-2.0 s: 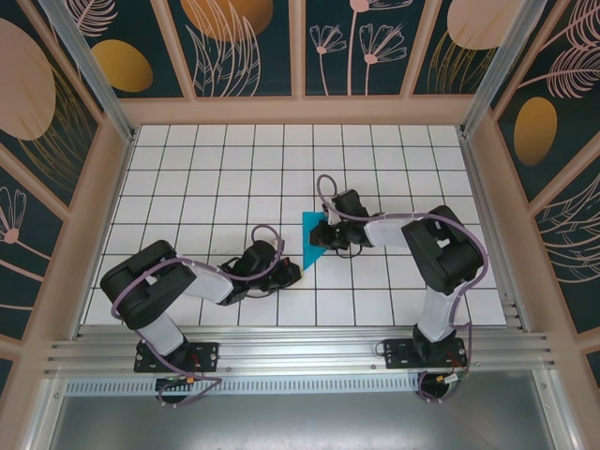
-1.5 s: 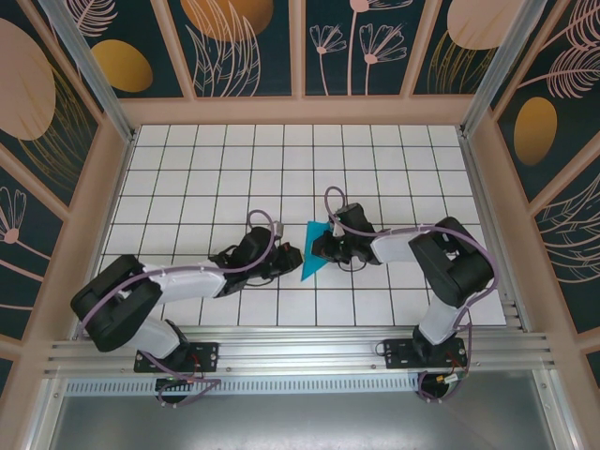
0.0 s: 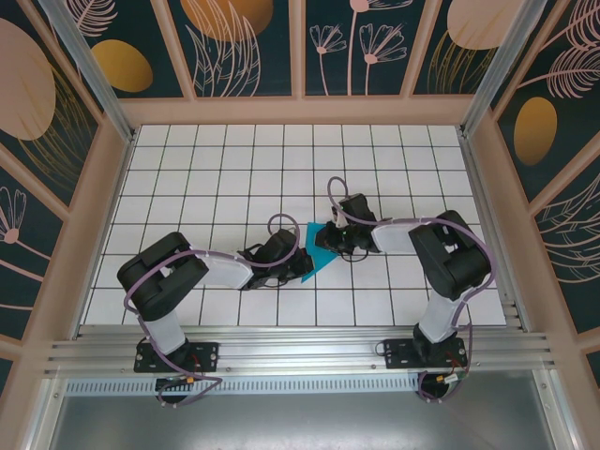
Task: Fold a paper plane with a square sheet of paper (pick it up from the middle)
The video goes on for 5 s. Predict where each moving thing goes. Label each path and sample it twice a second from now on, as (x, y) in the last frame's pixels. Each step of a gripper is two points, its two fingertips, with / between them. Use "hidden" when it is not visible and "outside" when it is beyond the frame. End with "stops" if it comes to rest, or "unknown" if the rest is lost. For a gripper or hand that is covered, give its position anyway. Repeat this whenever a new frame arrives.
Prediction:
robot's left gripper: (309, 267)/(310, 267) (309, 267)/(310, 267) (309, 267)/(310, 266) (309, 267)/(309, 267) (305, 271)/(305, 271) (305, 271)/(305, 271) (301, 277)/(302, 277) (292, 284)/(294, 283) (302, 285)/(306, 284) (300, 283)/(303, 282) (304, 276)/(307, 275)
robot's right gripper: (317, 242)/(320, 244) (318, 237)/(321, 239) (323, 221)/(326, 223) (337, 203)/(341, 204) (315, 229)/(318, 230) (312, 248)/(313, 248) stops

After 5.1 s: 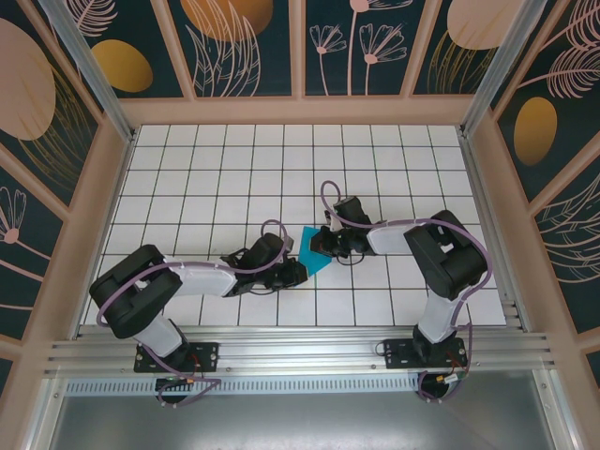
robot's left gripper: (304, 277)/(307, 276) (299, 283)/(302, 282) (300, 275)/(303, 274) (296, 281)/(299, 280) (288, 284)/(291, 283) (307, 266)/(310, 265) (304, 270)/(305, 270) (304, 270)/(305, 270) (301, 272)/(302, 272) (302, 273)/(303, 272) (303, 255)/(311, 253)
robot's right gripper: (312, 248)/(313, 248) (312, 248)/(313, 249) (312, 248)/(313, 249) (312, 248)/(313, 249) (311, 248)/(313, 249) (311, 248)/(313, 248) (311, 240)/(313, 241) (309, 246)/(310, 247) (320, 234)/(322, 235) (337, 214)/(340, 216) (346, 221)/(356, 227)

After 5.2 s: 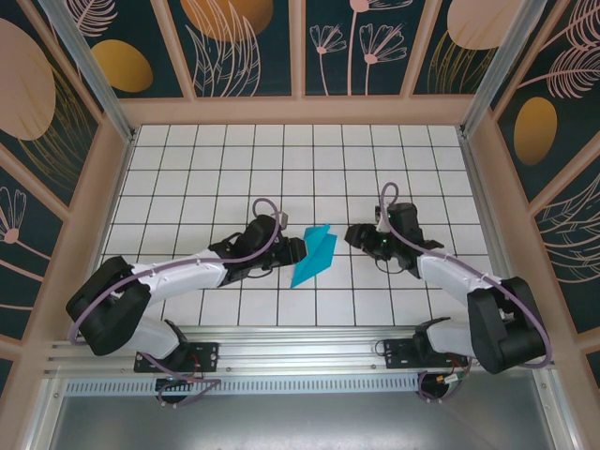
robot's left gripper: (295, 251)/(304, 249) (288, 260)/(300, 258) (291, 262)/(302, 260) stops
robot's right gripper: (346, 235)/(356, 242) (333, 249)/(344, 256) (327, 257)/(338, 263) (323, 257)/(333, 264) (320, 256)/(330, 262) (322, 255)/(332, 261) (321, 254)/(331, 261) (317, 249)/(326, 257) (318, 250)/(329, 257) (327, 232)/(337, 239) (322, 235)/(332, 241)

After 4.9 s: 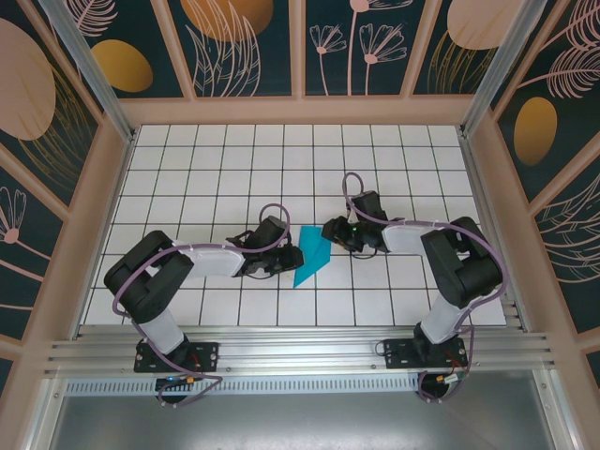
blue folded paper: (312, 251) (312, 251) (312, 251) (313, 249) (314, 246) (336, 236) (322, 249) (304, 257) (304, 257) (305, 257) (316, 252)
robot's left gripper: (295, 263)/(302, 262) (296, 263)/(302, 261) (296, 263)/(302, 262) (304, 267)/(310, 265) (300, 269)/(308, 267) (260, 252)/(272, 246) (232, 254)/(243, 246) (234, 259)/(247, 251) (240, 262)/(252, 254) stops
robot's right gripper: (323, 234)/(333, 240) (317, 240)/(327, 245) (314, 242)/(322, 246) (311, 243)/(316, 246) (314, 241)/(315, 241) (334, 220)/(335, 220) (319, 252)/(325, 250) (290, 244)/(309, 242) (296, 261)/(319, 255) (299, 266)/(316, 261) (313, 256)/(317, 255)

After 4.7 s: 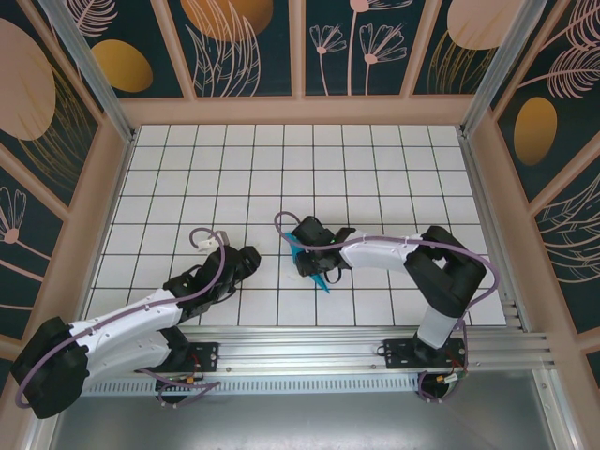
blue folded paper: (306, 257) (322, 248) (307, 248) (295, 248) (291, 248) (293, 249) (297, 249) (298, 249) (299, 250) stops
robot's left gripper: (242, 261)/(255, 253) (242, 261)/(255, 252) (236, 255)/(249, 246) (235, 257)/(248, 248) (235, 258)/(248, 249) (242, 262)/(255, 254) (258, 261)/(272, 253) (274, 257)/(288, 248) (286, 248)/(294, 242) (295, 242)/(295, 242) (292, 247)/(293, 247)
robot's right gripper: (304, 266)/(315, 262) (322, 249)/(326, 248) (315, 254)/(325, 250) (284, 262)/(311, 253) (295, 245)/(300, 245) (294, 251)/(296, 251) (308, 259)/(310, 260) (308, 260)/(310, 260) (307, 260)/(310, 260) (307, 259)/(310, 260) (307, 248)/(311, 248)

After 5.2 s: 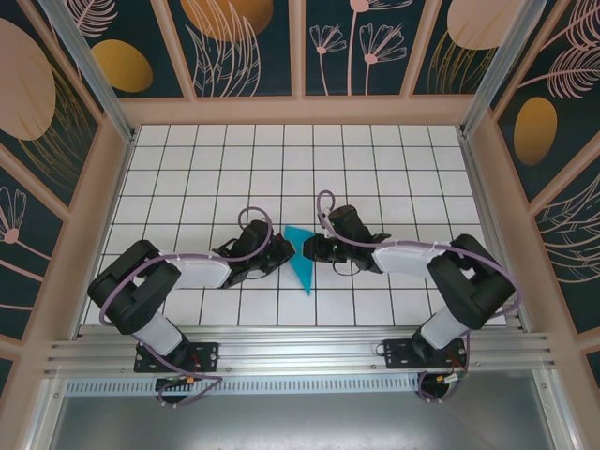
robot's left gripper: (292, 250)/(293, 250) (288, 256)/(296, 249) (286, 254)/(293, 249) (290, 254)/(291, 253) (290, 253)/(291, 253) (291, 256)/(295, 253) (290, 253)/(290, 253) (294, 251)/(294, 250) (294, 250)/(295, 250) (293, 252)/(293, 252) (272, 246)/(285, 238)
robot's right gripper: (304, 250)/(307, 250) (306, 260)/(307, 260) (305, 261)/(307, 261) (311, 251)/(317, 251) (308, 270)/(311, 270) (309, 270)/(312, 270) (309, 257)/(319, 256) (304, 288)/(315, 276) (302, 279)/(308, 270) (304, 273)/(305, 272) (305, 266)/(305, 266)

